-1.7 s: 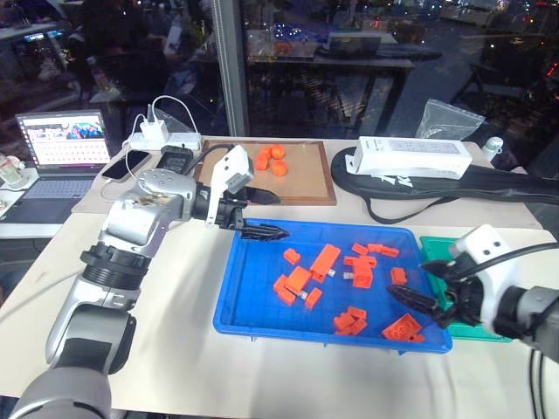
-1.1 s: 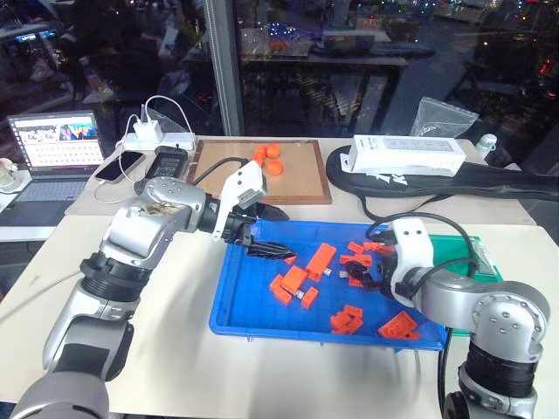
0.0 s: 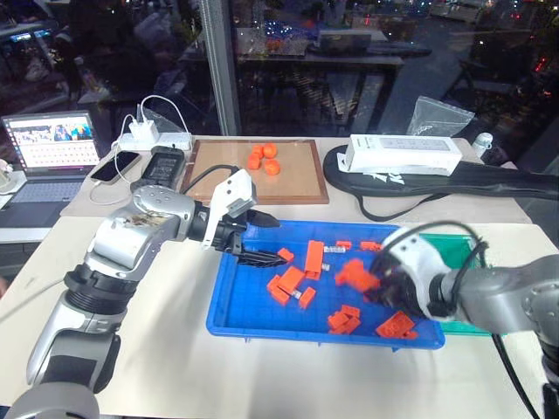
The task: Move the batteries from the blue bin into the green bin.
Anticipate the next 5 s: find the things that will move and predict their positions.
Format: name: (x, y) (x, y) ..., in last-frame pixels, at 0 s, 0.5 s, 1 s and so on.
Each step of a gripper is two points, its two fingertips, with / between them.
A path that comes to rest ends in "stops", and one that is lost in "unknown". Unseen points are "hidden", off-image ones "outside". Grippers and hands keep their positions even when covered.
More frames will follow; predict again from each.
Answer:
silver battery: (335, 250) (338, 255) (337, 253) (338, 254) (340, 260) (358, 254) (416, 267) (452, 298) (454, 301) hidden hidden
stepped orange block: (357, 277) (362, 319) (362, 319) (362, 319) (362, 319) (362, 319) (362, 319) (363, 319) (365, 319) (362, 318) (360, 317)
left gripper: (280, 224)/(287, 261) (281, 226)/(288, 263) (278, 228)/(284, 265) (276, 230)/(283, 267) (274, 230)/(281, 268) (277, 226)/(285, 263) (290, 219)/(297, 256) (296, 219)/(301, 256) (287, 218)/(293, 256) (281, 220)/(288, 258) (280, 221)/(287, 258)
right gripper: (362, 292)/(374, 272) (368, 326)/(388, 298) (345, 275)/(363, 251) (330, 269)/(343, 249) (336, 267)/(344, 254) (356, 257)/(361, 249) (421, 261)/(431, 251) (441, 277)/(462, 261) (343, 263)/(367, 241) (308, 255)/(335, 238) (303, 263)/(323, 248)

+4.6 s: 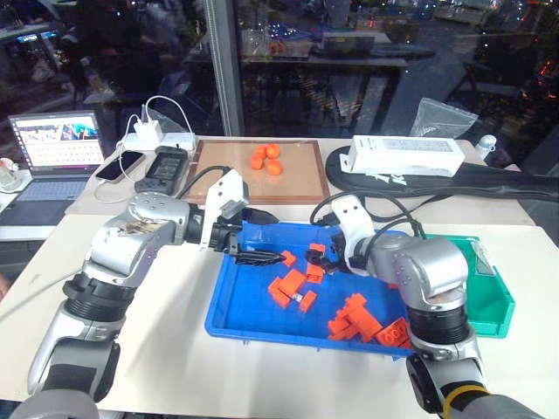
silver battery: hidden hidden (331, 260) (328, 260) (328, 260) (329, 260) (346, 256) (412, 238) hidden hidden hidden
long orange block: (316, 263) (315, 264) (352, 249) (374, 282) (375, 288) stops
left gripper: (279, 221)/(286, 258) (280, 221)/(287, 258) (280, 221)/(288, 259) (282, 223)/(289, 260) (282, 223)/(288, 261) (280, 223)/(287, 260) (282, 222)/(289, 259) (295, 216)/(302, 253) (297, 212)/(304, 249) (283, 212)/(291, 248) (272, 214)/(280, 250)
right gripper: (305, 254)/(331, 238) (302, 265)/(321, 251) (346, 250)/(362, 237) (357, 274)/(373, 256) (337, 267)/(360, 248) (322, 266)/(342, 252) (334, 262)/(348, 252) (410, 248)/(422, 241) (432, 277)/(454, 268) (363, 286)/(386, 267) (303, 297)/(328, 271)

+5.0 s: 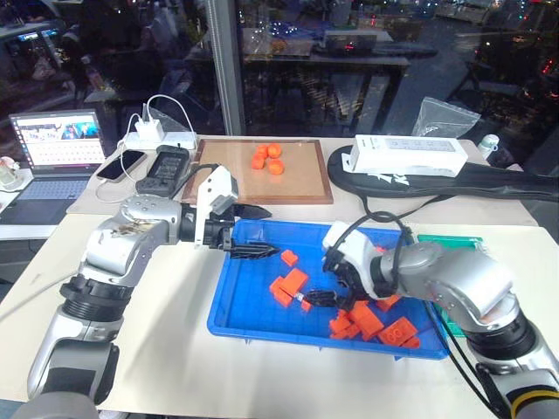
stepped orange block: (363, 317) (366, 317) (379, 317) (384, 312) stops
long orange block: (379, 289) hidden hidden (381, 276) hidden hidden (386, 271) (386, 271) (386, 271) hidden hidden
small orange block: (309, 300) (317, 299) (353, 296) (369, 287) stops
rectangular orange block: (294, 282) (293, 281) (292, 281) (291, 281) (292, 281) (293, 280) (313, 268) (326, 264) (328, 261) hidden hidden
left gripper: (272, 214)/(280, 250) (273, 215)/(282, 251) (275, 217)/(283, 252) (276, 217)/(285, 253) (275, 217)/(284, 253) (274, 218)/(283, 254) (274, 218)/(283, 254) (275, 218)/(284, 254) (276, 218)/(285, 254) (275, 218)/(284, 254) (260, 231)/(263, 269)
right gripper: (303, 297)/(328, 271) (304, 307)/(323, 288) (338, 300)/(354, 282) (320, 284)/(340, 260) (284, 287)/(306, 264) (280, 288)/(300, 269) (305, 268)/(321, 257) (316, 267)/(336, 252) (303, 262)/(328, 238) (290, 303)/(304, 278) (293, 293)/(298, 285)

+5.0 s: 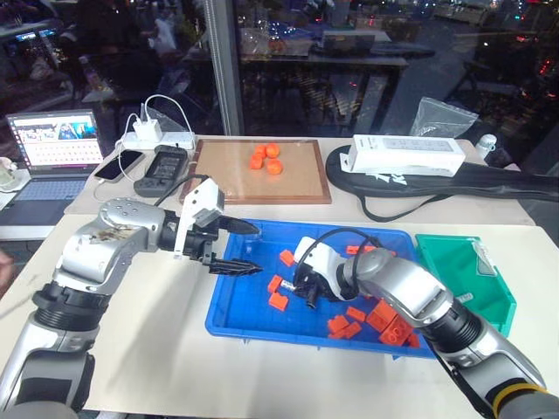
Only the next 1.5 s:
silver battery: (292, 288) (338, 262) (446, 252) (455, 276)
left gripper: (260, 231)/(263, 269) (251, 236)/(249, 277) (240, 237)/(237, 277) (239, 232)/(238, 272)
right gripper: (293, 293)/(298, 285) (338, 268)/(343, 260) (444, 255)/(455, 247) (454, 259)/(486, 246)

